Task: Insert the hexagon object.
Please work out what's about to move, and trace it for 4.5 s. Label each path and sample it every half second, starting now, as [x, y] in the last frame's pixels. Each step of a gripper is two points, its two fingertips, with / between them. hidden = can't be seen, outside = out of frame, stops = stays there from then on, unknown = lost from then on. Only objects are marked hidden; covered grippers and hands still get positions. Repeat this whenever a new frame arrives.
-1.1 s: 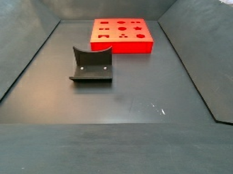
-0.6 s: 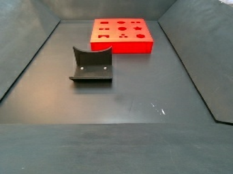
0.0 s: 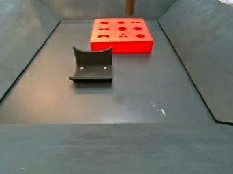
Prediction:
brown hexagonal peg: [130, 3] [139, 5] [140, 10] [142, 15] [143, 19] [143, 20] [143, 23] [143, 27] [144, 28] [145, 30]
robot gripper: outside outside outside outside [138, 16]/[149, 16] [138, 16]/[150, 17] [139, 20]/[150, 20] [139, 23]/[149, 24] [139, 25]/[150, 25] [140, 27]/[151, 28]

